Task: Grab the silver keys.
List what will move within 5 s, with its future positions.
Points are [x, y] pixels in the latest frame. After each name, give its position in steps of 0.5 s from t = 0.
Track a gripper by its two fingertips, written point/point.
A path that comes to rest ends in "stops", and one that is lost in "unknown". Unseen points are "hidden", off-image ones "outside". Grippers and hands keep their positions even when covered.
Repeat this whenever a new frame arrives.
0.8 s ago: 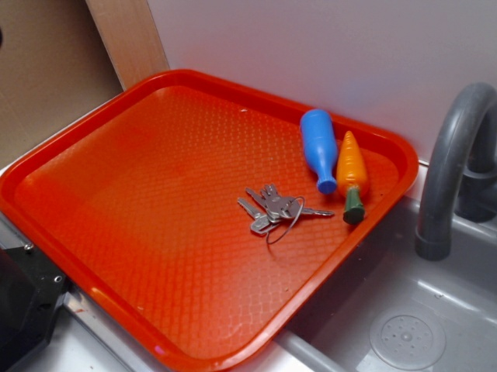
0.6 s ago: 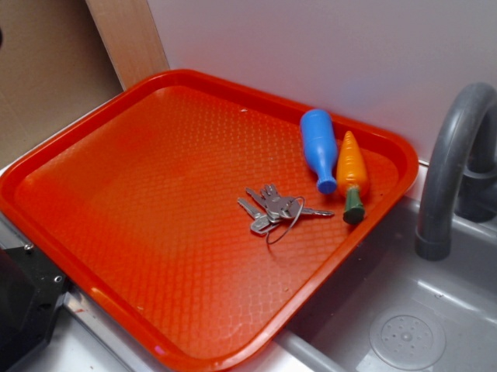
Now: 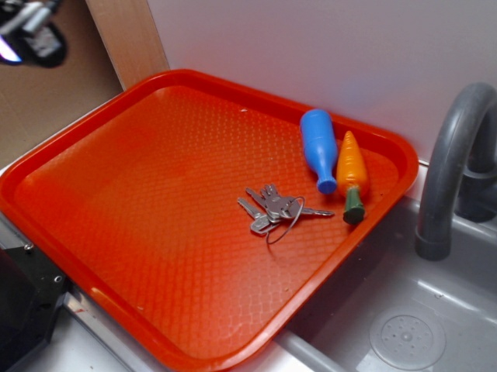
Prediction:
robot's right gripper: [26, 58]/[57, 59] [93, 98]/[128, 112] [149, 117]/[205, 139] [157, 116]/[215, 139] [220, 163]/[271, 196] [210, 184]/[270, 216] [242, 212]/[308, 248] [244, 193]/[305, 219] [271, 200]/[331, 226] [276, 203]/[333, 227] [304, 209]/[331, 221]

